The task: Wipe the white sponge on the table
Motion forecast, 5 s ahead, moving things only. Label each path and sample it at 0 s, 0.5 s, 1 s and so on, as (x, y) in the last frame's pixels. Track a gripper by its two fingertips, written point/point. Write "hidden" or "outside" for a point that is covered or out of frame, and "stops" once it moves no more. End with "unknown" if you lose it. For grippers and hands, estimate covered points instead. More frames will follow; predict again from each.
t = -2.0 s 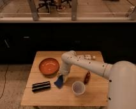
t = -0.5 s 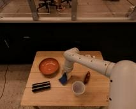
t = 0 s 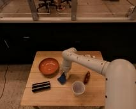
blue sponge: (62, 78) (61, 77) (63, 75) (66, 74) (68, 75) (68, 76) (68, 77) stops
robot's right gripper: (63, 75)/(62, 75) (61, 73)/(61, 73) (63, 71)/(62, 71) (66, 70)/(65, 70) (68, 71)/(67, 70) (68, 73)/(68, 72) stops

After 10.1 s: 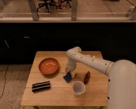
blue sponge: (68, 77) (68, 77) (68, 77) (67, 77) (66, 76) (64, 75) (64, 75) (65, 75) (66, 75) (67, 74) (66, 73)
robot's right gripper: (73, 78)/(63, 69) (72, 78)/(63, 69) (71, 78)/(62, 69) (69, 77)/(63, 71) (68, 76)/(64, 72) (68, 76)/(64, 72) (68, 76)/(64, 73) (68, 77)/(64, 73) (70, 76)/(66, 73) (71, 75)/(67, 72) (70, 74)/(66, 70)

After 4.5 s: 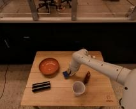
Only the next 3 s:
blue sponge: (67, 74) (66, 73) (65, 72) (63, 71) (61, 71) (61, 74) (61, 75)
robot's right gripper: (71, 75)/(67, 72) (70, 74)/(66, 70) (69, 72)/(65, 69) (67, 71)/(63, 68) (65, 71)/(61, 68) (64, 74)/(60, 71) (65, 76)/(61, 73)

